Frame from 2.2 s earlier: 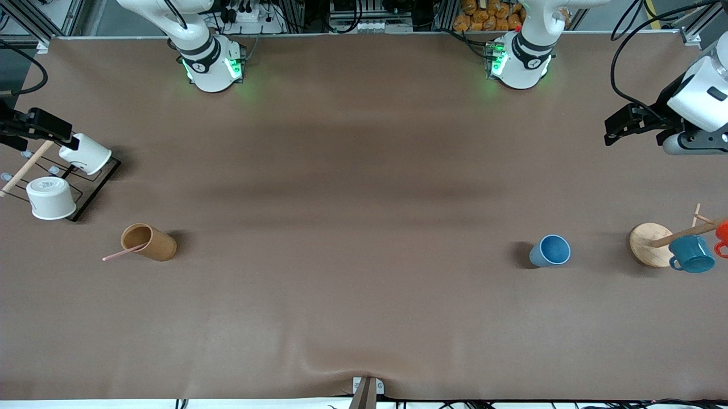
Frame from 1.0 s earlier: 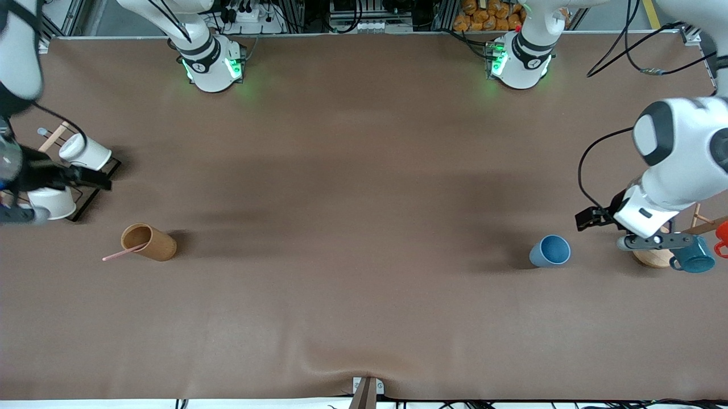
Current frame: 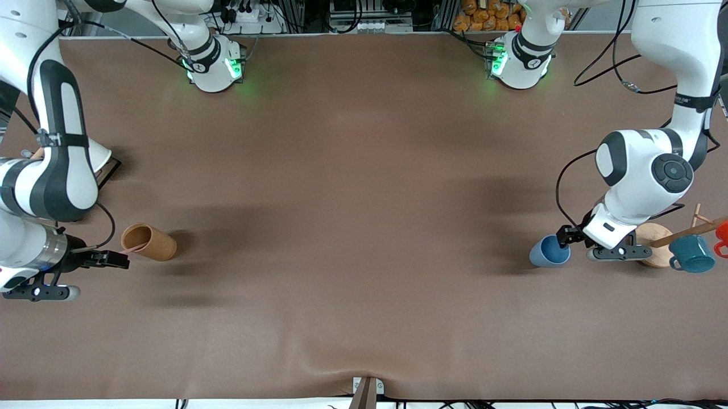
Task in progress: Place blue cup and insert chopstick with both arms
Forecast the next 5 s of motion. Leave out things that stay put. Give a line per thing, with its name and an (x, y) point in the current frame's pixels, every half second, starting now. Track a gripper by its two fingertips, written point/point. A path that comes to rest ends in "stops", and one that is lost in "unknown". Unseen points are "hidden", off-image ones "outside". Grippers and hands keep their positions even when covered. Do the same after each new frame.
blue cup: (551, 251) (551, 253) (490, 233) (425, 206) (363, 178) (356, 177) stops
pink chopstick: (127, 251) (127, 251) (127, 251) (127, 251) (127, 251) (127, 251) (129, 251) (129, 251) (128, 248) (123, 239) (138, 224)
robot's left gripper: (562, 246)/(587, 246) (565, 253)/(568, 253) (508, 241)/(510, 242) (417, 203)/(419, 204) (371, 176)/(373, 176) (357, 181)/(367, 183) (363, 183)/(396, 186) (429, 175)/(471, 169) (523, 193)/(565, 181) (558, 193)/(600, 178) (614, 171)/(662, 165)
robot's right gripper: (89, 264)/(125, 265) (97, 260)/(129, 269) (106, 261)/(130, 268) (114, 257)/(131, 262) (117, 255)/(130, 259) (119, 253)/(130, 256) (121, 253)/(128, 255) (122, 253)/(125, 254) (116, 251)/(119, 252) (92, 243)/(96, 244) (110, 226)/(114, 226)

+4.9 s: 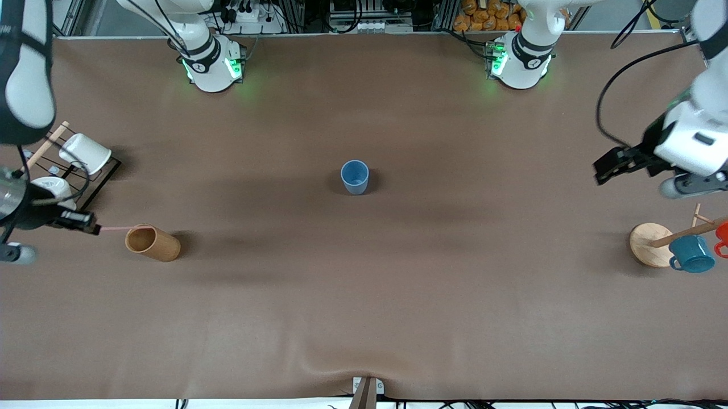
pink chopstick: (117, 228) (190, 212) hidden (317, 166) (334, 168) (352, 171) (358, 175) (357, 179) (359, 180) stops
robot's left gripper: (599, 181)/(646, 172) (645, 149)/(695, 145) (648, 136)/(697, 133) (649, 137)/(698, 134) (650, 138)/(699, 134) (649, 140)/(697, 136) (648, 140)/(696, 137) (648, 142)/(697, 139) stops
robot's right gripper: (94, 230)/(98, 231) (173, 215)/(177, 215) (255, 180)/(259, 178) (316, 159)/(320, 157) (342, 157)/(345, 154) (361, 160)/(363, 157) (362, 167)/(365, 165) (361, 170)/(363, 168) (354, 172)/(363, 163) (329, 177)/(354, 153) (218, 218)/(254, 200)

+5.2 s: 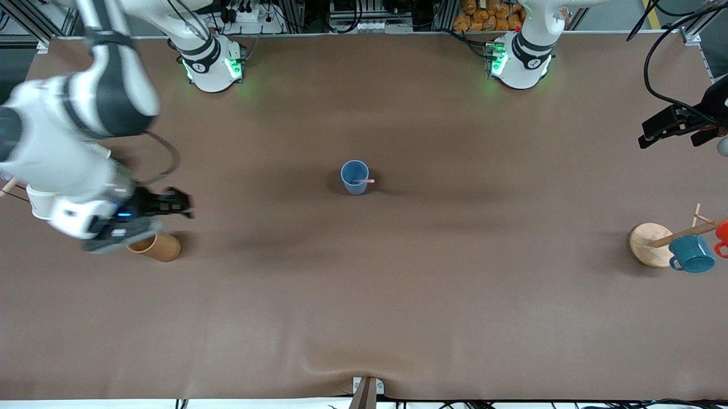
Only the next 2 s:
robot's right gripper: (150, 229)/(188, 215) (70, 181)/(114, 170) (31, 140)/(79, 139) (33, 133)/(80, 136) (33, 133)/(79, 135)

